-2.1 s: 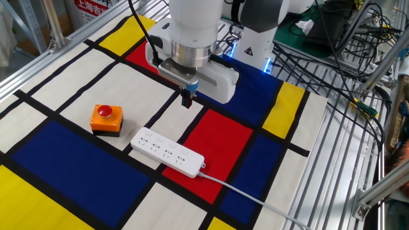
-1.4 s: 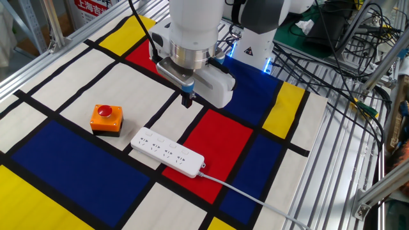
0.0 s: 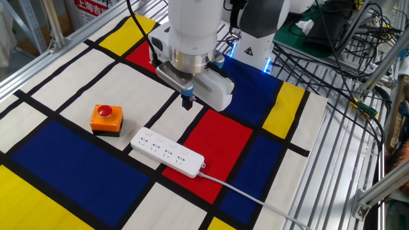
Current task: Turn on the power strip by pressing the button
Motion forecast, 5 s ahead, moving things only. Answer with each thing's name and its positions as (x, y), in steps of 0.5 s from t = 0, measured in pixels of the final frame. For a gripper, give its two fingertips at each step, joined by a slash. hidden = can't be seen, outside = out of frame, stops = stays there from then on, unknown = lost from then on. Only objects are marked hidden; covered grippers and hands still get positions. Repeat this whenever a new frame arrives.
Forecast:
gripper: (187, 107)/(187, 107) (187, 108)/(187, 108) (185, 112)/(185, 112) (180, 117)/(180, 117) (181, 120)/(181, 120) (185, 119)/(185, 119) (188, 118)/(188, 118) stops

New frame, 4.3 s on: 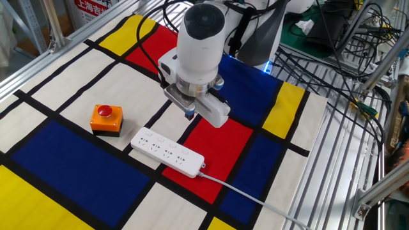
gripper: (189, 117)/(189, 117) (189, 118)/(189, 118) (189, 118)/(189, 118) (189, 118)/(189, 118) (192, 124)/(192, 124) (194, 130)/(194, 130) (194, 133)/(194, 133) (194, 134)/(194, 134) (194, 133)/(194, 133) (192, 140)/(192, 140) (188, 147)/(188, 147)

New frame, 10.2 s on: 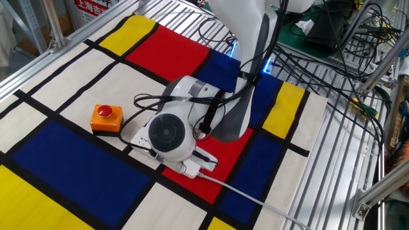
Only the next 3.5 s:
gripper: (185, 151)/(185, 151) (188, 148)/(188, 148) (189, 147)/(189, 147) (189, 143)/(189, 143) (189, 140)/(189, 140) (188, 129)/(188, 129) (189, 122)/(189, 122) (190, 114)/(190, 114)

